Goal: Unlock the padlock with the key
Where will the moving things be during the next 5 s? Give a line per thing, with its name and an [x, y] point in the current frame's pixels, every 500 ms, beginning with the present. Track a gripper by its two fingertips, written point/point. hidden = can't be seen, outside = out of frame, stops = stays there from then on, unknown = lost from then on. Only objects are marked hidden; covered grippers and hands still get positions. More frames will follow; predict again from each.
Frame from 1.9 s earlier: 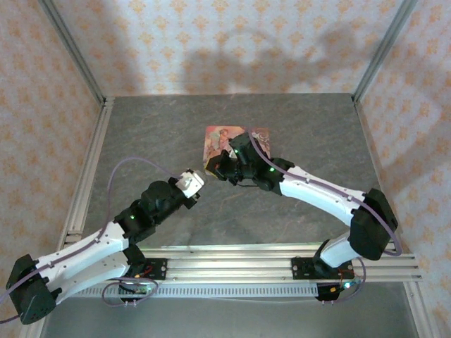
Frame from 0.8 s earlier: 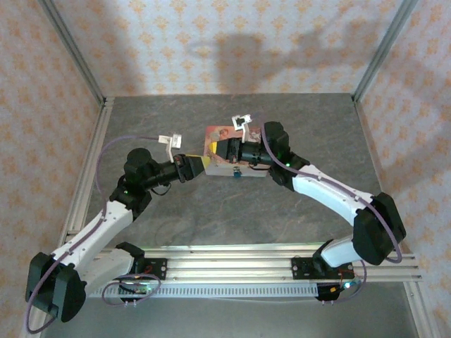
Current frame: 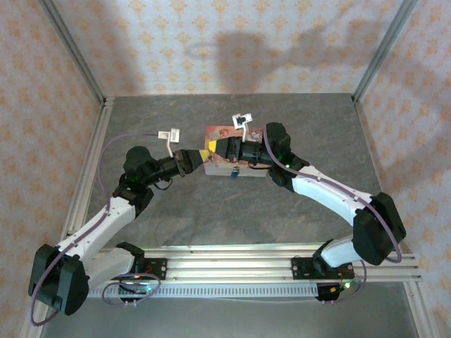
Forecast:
pink illustrated book-shaped box: [237, 150] [237, 150] [237, 150] [237, 150] [237, 150] [238, 148] [235, 149] [230, 151] [225, 154] stops
small blue padlock: [235, 173] [237, 173] hidden hidden hidden hidden hidden hidden hidden hidden [219, 168]
small metal key: [211, 153] [209, 152] [203, 168] [197, 180] [196, 183] [196, 184] [199, 183] [203, 182] [207, 182] [210, 178] [213, 174]
robot's left gripper: [208, 152]/[209, 152] [207, 153]/[207, 153] [197, 170]/[197, 170] [194, 179]/[194, 179] [193, 183]/[193, 183] [192, 183]/[192, 183] [191, 185]/[191, 185] [195, 186]/[195, 186] [203, 186]/[203, 186] [207, 180]/[207, 180] [210, 175]/[210, 175]
robot's right gripper: [209, 145]/[209, 145] [208, 145]/[209, 145] [233, 154]/[245, 155] [234, 178]/[248, 178] [226, 172]/[238, 173] [231, 171]/[240, 172] [235, 168]/[239, 168] [225, 172]/[229, 172] [221, 169]/[224, 170] [220, 166]/[223, 167] [219, 163]/[222, 165]

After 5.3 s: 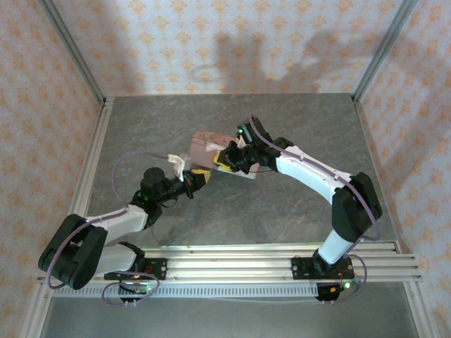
pink illustrated book-shaped box: [225, 154] [226, 154] [226, 155] [227, 155] [228, 155] [233, 154] [237, 154] stops
small blue padlock: [218, 167] [217, 166] [218, 166] [218, 164] [218, 160] [222, 165] [226, 170] [230, 173] [231, 174] [230, 179] [229, 179]
small metal key: [212, 171] [213, 169] [215, 167] [216, 165] [218, 163] [221, 168] [224, 174] [228, 176] [229, 178] [228, 182] [228, 182]
robot's left gripper: [209, 173]/[209, 173] [210, 172]/[210, 172] [211, 169]/[211, 169] [212, 168]/[212, 168] [215, 165]/[215, 165] [217, 167]/[217, 167] [223, 176]/[223, 176] [226, 175]/[226, 175] [228, 180]/[228, 180] [226, 185]/[226, 185] [226, 185]/[226, 185]
robot's right gripper: [218, 162]/[220, 164] [218, 162]/[221, 164] [220, 162]/[222, 164] [220, 163]/[222, 164] [222, 161]/[223, 161] [225, 165]/[225, 165] [228, 175]/[228, 175] [225, 184]/[226, 184] [229, 188]/[230, 188] [234, 178]/[240, 182] [232, 181]/[241, 188]

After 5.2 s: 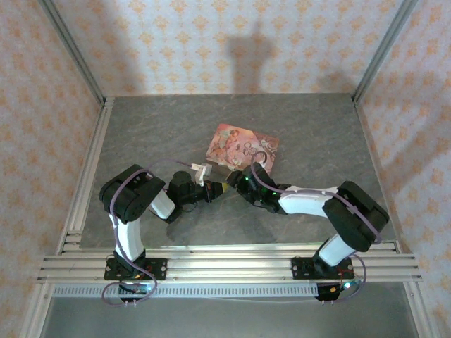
pink illustrated book-shaped box: [241, 153] [241, 152] [242, 152] [242, 151] [242, 151] [240, 153] [239, 154] [239, 155] [237, 154] [234, 153] [232, 151]
robot's right gripper: [230, 178]/[239, 186] [228, 172]/[236, 180] [229, 172]/[231, 175] [229, 172]/[230, 173] [229, 171]/[230, 173] [229, 178]/[231, 179] [226, 180]/[232, 186] [230, 182]/[237, 189] [235, 180]/[242, 188] [233, 180]/[238, 188] [240, 179]/[245, 187]

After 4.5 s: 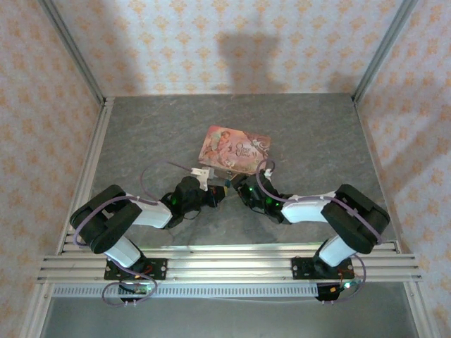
robot's left gripper: [226, 189]/[226, 189] [222, 186]/[222, 186] [220, 188]/[220, 188] [223, 189]/[223, 189] [222, 188]/[222, 188] [221, 188]/[221, 188] [221, 188]/[221, 188] [221, 188]/[221, 188] [221, 188]/[221, 188] [219, 189]/[220, 189] [210, 186]/[216, 186]
robot's right gripper: [233, 180]/[238, 188] [239, 179]/[245, 188] [234, 184]/[238, 187] [226, 179]/[232, 184] [233, 173]/[239, 179] [230, 178]/[237, 183] [221, 178]/[227, 181] [220, 177]/[227, 181] [220, 177]/[226, 180] [221, 178]/[224, 179] [223, 180]/[226, 181]

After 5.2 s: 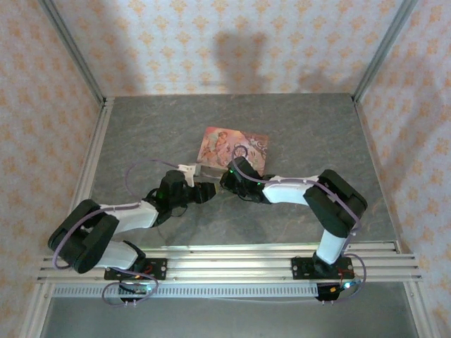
pink illustrated book-shaped box: [233, 153] [232, 153] [232, 153] [232, 154] [232, 154] [232, 154] [233, 153] [233, 152] [225, 152] [219, 153] [218, 152]
robot's left gripper: [210, 187]/[217, 187] [212, 190]/[217, 189] [212, 186]/[217, 185] [207, 182]/[214, 186] [209, 186]/[215, 192] [214, 179]/[219, 184] [218, 181]/[218, 181] [216, 181]/[216, 181] [210, 178]/[210, 178] [196, 176]/[196, 176] [198, 169]/[198, 169]
robot's right gripper: [223, 180]/[225, 181] [222, 174]/[223, 175] [221, 177]/[222, 178] [218, 176]/[220, 177] [218, 175]/[219, 176] [217, 175]/[218, 176] [218, 175]/[222, 179] [219, 176]/[228, 183] [227, 163]/[237, 170] [255, 165]/[265, 173] [262, 170]/[272, 178]

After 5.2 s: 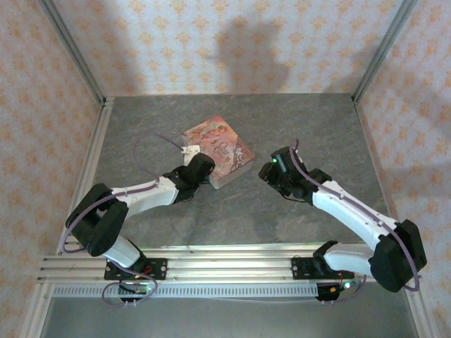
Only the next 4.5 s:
pink illustrated book-shaped box: [218, 151] [220, 152] [214, 154] [212, 155] [209, 157] [211, 154] stops
robot's left gripper: [197, 167]/[197, 167] [197, 173]/[197, 173] [191, 171]/[191, 171] [186, 175]/[187, 175] [185, 177]/[185, 177] [188, 168]/[188, 168] [185, 171]/[185, 171] [186, 172]/[186, 172] [189, 170]/[189, 170] [189, 170]/[190, 170]

